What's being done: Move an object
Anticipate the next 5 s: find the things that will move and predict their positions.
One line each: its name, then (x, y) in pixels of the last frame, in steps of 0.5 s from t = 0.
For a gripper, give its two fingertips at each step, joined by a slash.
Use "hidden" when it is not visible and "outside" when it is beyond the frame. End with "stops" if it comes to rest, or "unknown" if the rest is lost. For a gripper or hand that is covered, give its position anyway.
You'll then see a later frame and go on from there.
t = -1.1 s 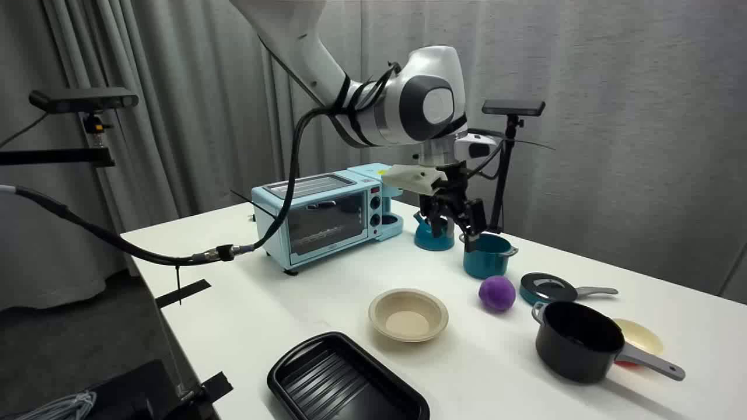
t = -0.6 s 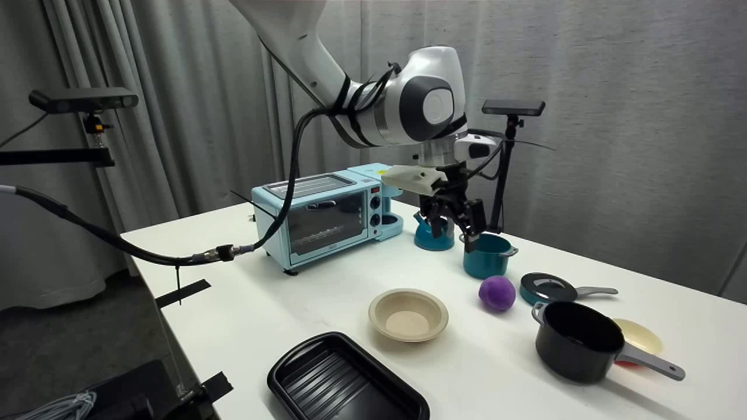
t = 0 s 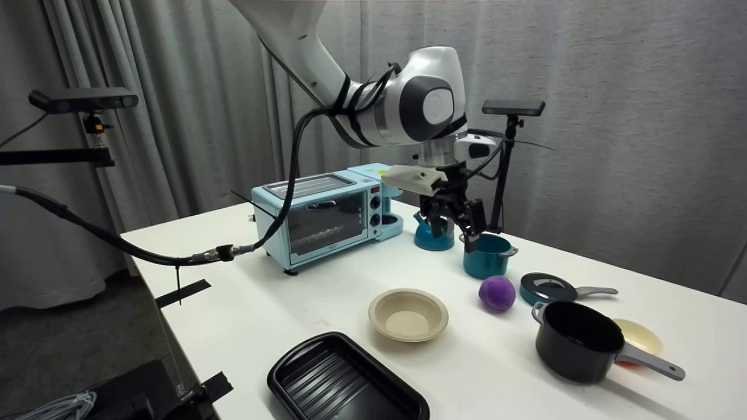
purple plush ball: (497, 293) (497, 293) (497, 293) (497, 293) (497, 293) (496, 290) (497, 267) (498, 243) (490, 231) (458, 247) (439, 265)
black robot gripper: (438, 237)/(468, 252) (438, 237)/(468, 252) (439, 242)/(471, 256) (457, 254)/(490, 268) (487, 277)/(520, 291) (490, 279)/(505, 285) (492, 256)/(504, 261) (494, 233)/(503, 237) (487, 220)/(494, 223) (458, 233)/(465, 238) (439, 252)/(447, 257)

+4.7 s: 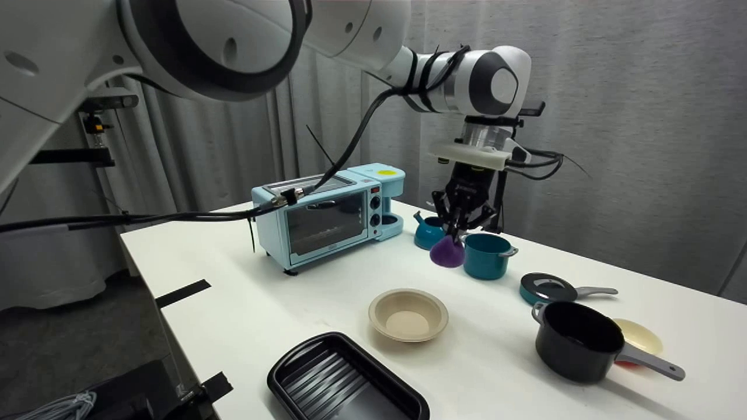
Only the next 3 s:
purple plush ball: (447, 252) (434, 272) (422, 292) (410, 310) stops
black robot gripper: (448, 238)/(455, 243) (434, 258)/(443, 265) (420, 279)/(431, 286) (407, 296)/(421, 306) (409, 279)/(438, 298) (411, 266)/(452, 291) (411, 267)/(453, 291)

